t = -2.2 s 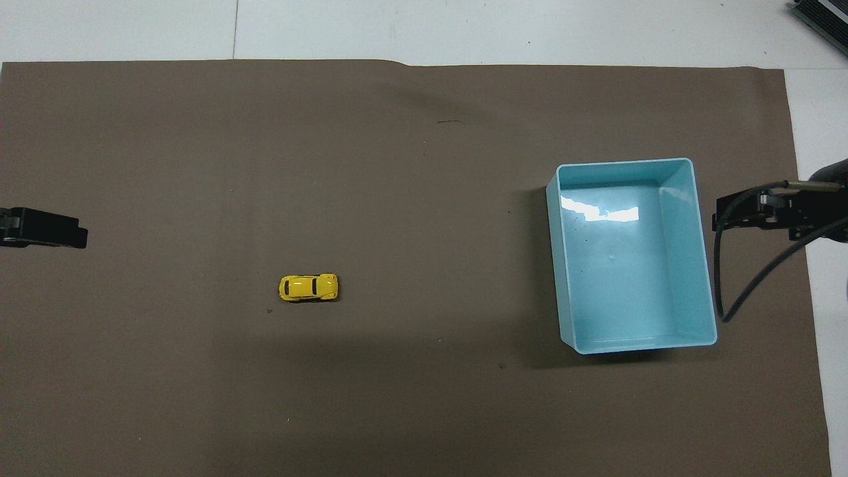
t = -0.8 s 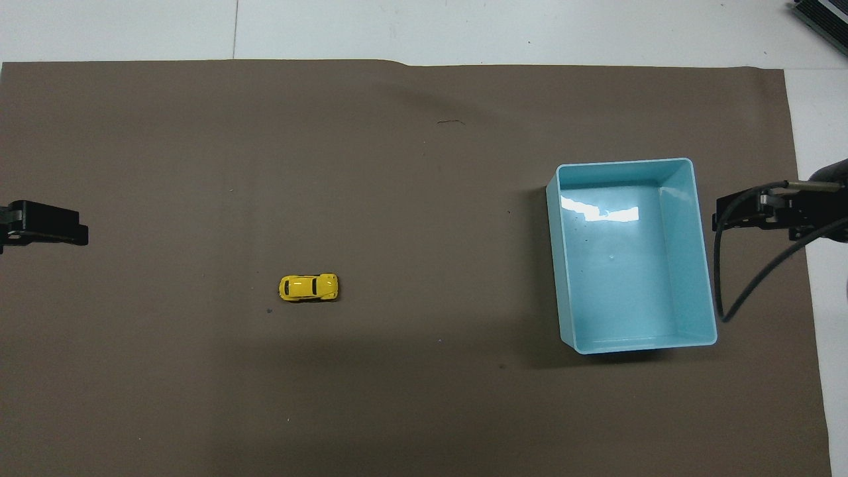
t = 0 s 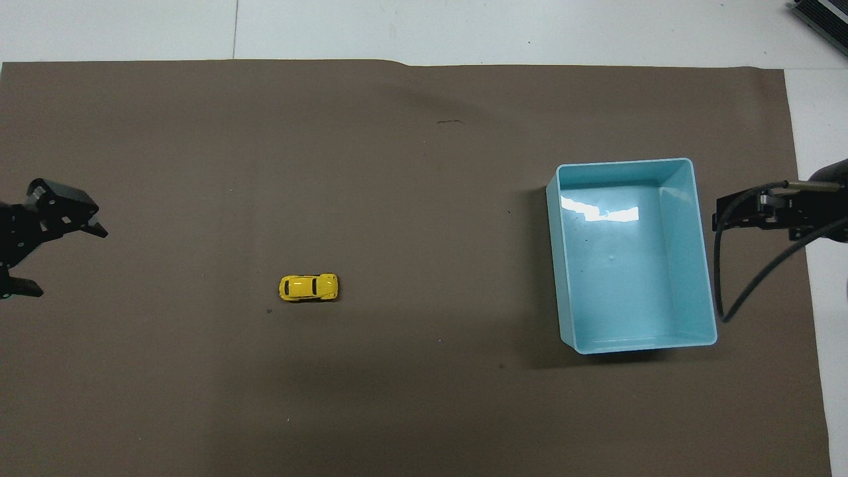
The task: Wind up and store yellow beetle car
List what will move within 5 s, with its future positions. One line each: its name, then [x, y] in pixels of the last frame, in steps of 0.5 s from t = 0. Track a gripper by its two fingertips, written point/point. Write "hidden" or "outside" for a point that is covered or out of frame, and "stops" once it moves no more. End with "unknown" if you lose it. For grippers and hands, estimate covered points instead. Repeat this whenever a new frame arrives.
yellow beetle toy car: [309, 288] [309, 288] [309, 288] [309, 288] [309, 288] [309, 288] [309, 288] [298, 286] [283, 284] [256, 280] [276, 278]
robot's left gripper: [95, 231]/[34, 286] [135, 224]/[105, 290] [179, 216]/[171, 279] [240, 218]/[244, 275] [296, 247]/[300, 297] [302, 258]/[307, 306] [303, 264]/[308, 307] [305, 275]/[307, 294] [281, 272]/[283, 291] [249, 268]/[251, 287] [244, 264]/[247, 289]

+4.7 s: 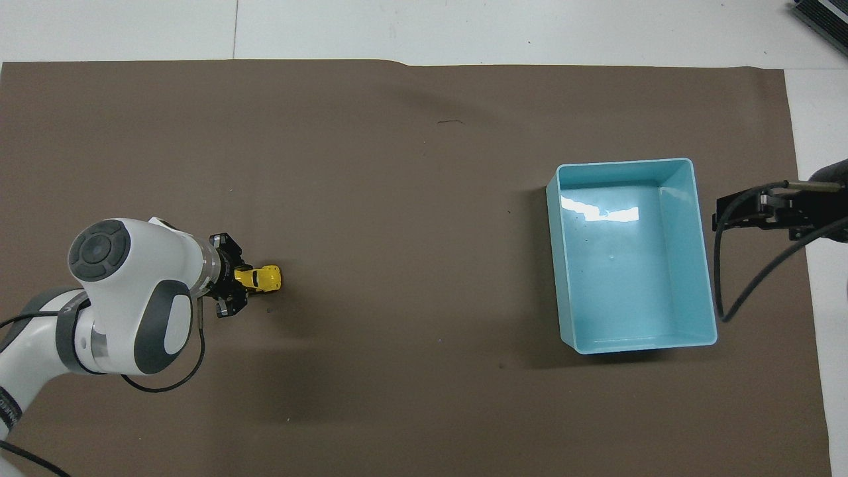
yellow beetle toy car: [252, 280] [288, 277] [386, 266] [495, 251] [515, 248] stops
robot's left gripper: [246, 268]/[248, 287] [239, 252]/[244, 289] [233, 231]/[238, 279] [230, 220]/[236, 269] [222, 196]/[230, 248] [194, 166]/[198, 224] [169, 153]/[154, 214] [159, 148]/[122, 202] [118, 146]/[61, 189] [117, 192]/[46, 210] [117, 209]/[42, 215]
robot's right gripper: [791, 231]/[718, 223] [791, 231]/[718, 223] [791, 231]/[718, 223] [799, 231]/[726, 222] [796, 229]/[725, 219] [733, 221]/[666, 206] [676, 222]/[620, 189] [615, 228]/[579, 180] [564, 238]/[546, 188] [533, 258]/[525, 211] [522, 274]/[515, 229]

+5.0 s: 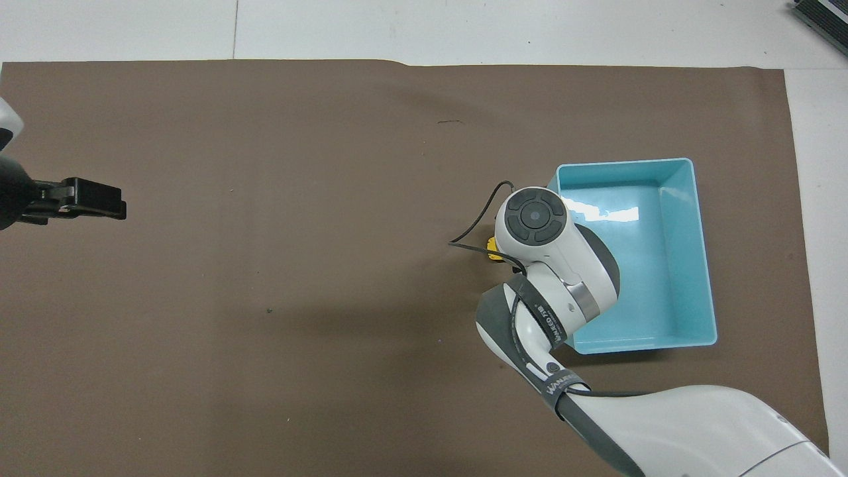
yellow beetle toy car: [515, 248] [517, 252] [515, 244] [534, 238] [556, 237] [601, 238] [623, 241] [620, 256] [612, 279] [616, 292] [617, 292]
robot's left gripper: [117, 209]/[42, 215] [121, 210]/[47, 215] [108, 211]/[31, 216] [92, 232]/[11, 237] [91, 233]/[10, 239] [90, 237]/[9, 239] [87, 243]/[6, 245] [84, 245]/[3, 247] stops
robot's right gripper: [522, 274]/[515, 229] [519, 264]/[516, 242] [519, 254]/[515, 230] [544, 243]/[534, 219] [566, 244]/[548, 224] [613, 247]/[588, 235] [640, 243]/[615, 237] [632, 258]/[608, 256] [624, 280]/[602, 279] [629, 291]/[607, 292] [658, 280]/[609, 282]

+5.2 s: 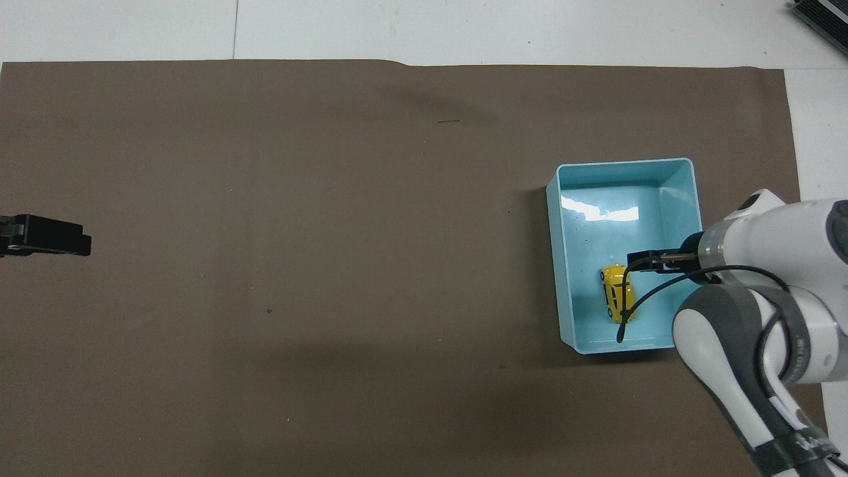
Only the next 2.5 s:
robot's right gripper: [687, 263]/[635, 263] [764, 238]/[701, 234] [820, 245]/[749, 232] outside/[772, 235] outside/[789, 233] outside/[785, 233]

